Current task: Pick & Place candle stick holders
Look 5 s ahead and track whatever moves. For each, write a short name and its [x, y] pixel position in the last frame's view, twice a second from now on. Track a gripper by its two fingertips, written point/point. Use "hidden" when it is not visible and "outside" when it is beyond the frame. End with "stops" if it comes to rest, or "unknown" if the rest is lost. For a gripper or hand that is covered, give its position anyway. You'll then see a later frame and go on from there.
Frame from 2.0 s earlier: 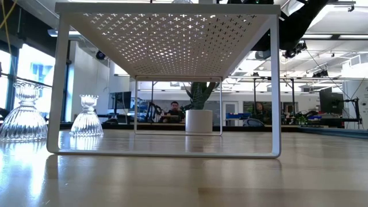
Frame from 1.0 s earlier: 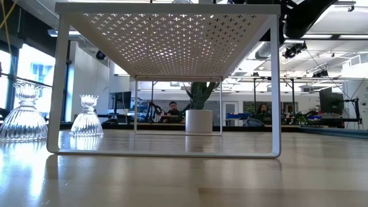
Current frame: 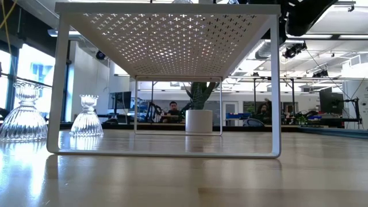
robot's right gripper: [204, 22]/[200, 29] [212, 19]/[208, 27] [213, 22]/[210, 29] [223, 21]/[219, 29] [237, 32]/[234, 41] [236, 36]/[234, 43] [234, 49]/[234, 49] [223, 59]/[223, 59] [229, 57]/[229, 57] [225, 57]/[225, 57] [225, 57]/[225, 57]

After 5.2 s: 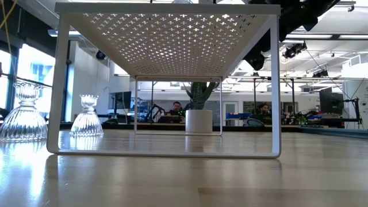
robot's right gripper: [225, 59]/[225, 59] [219, 62]/[219, 62] [213, 60]/[213, 60] [212, 57]/[212, 57] [214, 61]/[214, 61] [220, 55]/[220, 55] [225, 55]/[225, 55] [223, 57]/[223, 57] [216, 64]/[216, 64] [210, 63]/[210, 63] [210, 63]/[210, 63]

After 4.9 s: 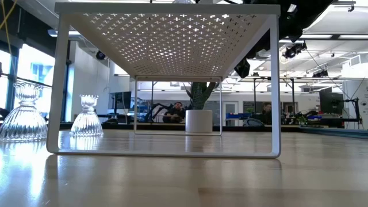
robot's left gripper: outside outside outside outside outside outside outside outside [15, 24]/outside [47, 59]/[21, 52] [47, 64]/[22, 55]
robot's right gripper: [210, 62]/[210, 62] [215, 54]/[215, 54] [229, 33]/[229, 33] [236, 18]/[236, 18] outside/[232, 6] outside outside outside outside outside outside

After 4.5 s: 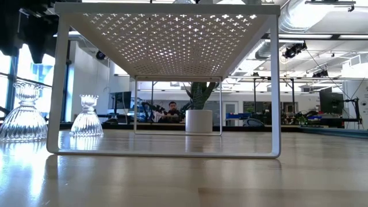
ribbed glass candlestick holder: [24, 113] [24, 113] [27, 114] [34, 114] [39, 114] [20, 102] [15, 26] hidden hidden hidden hidden
robot's left gripper: [47, 59]/[21, 52] [47, 64]/[22, 55] [38, 78]/[12, 73] [42, 94]/[18, 92] [49, 94]/[42, 94] [31, 84]/[29, 84] [22, 4]/[20, 2] outside outside outside outside

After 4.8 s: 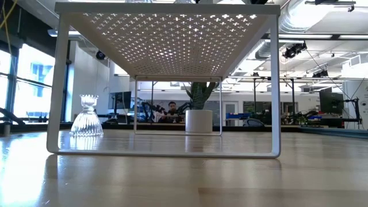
robot's left gripper: outside outside [146, 1]/[145, 0] [144, 7]/[143, 6] [144, 10]/[143, 9] [139, 8]/[134, 4] [139, 7]/[134, 3] [141, 5]/outside [143, 7]/[138, 1] [150, 2]/outside [151, 2]/outside

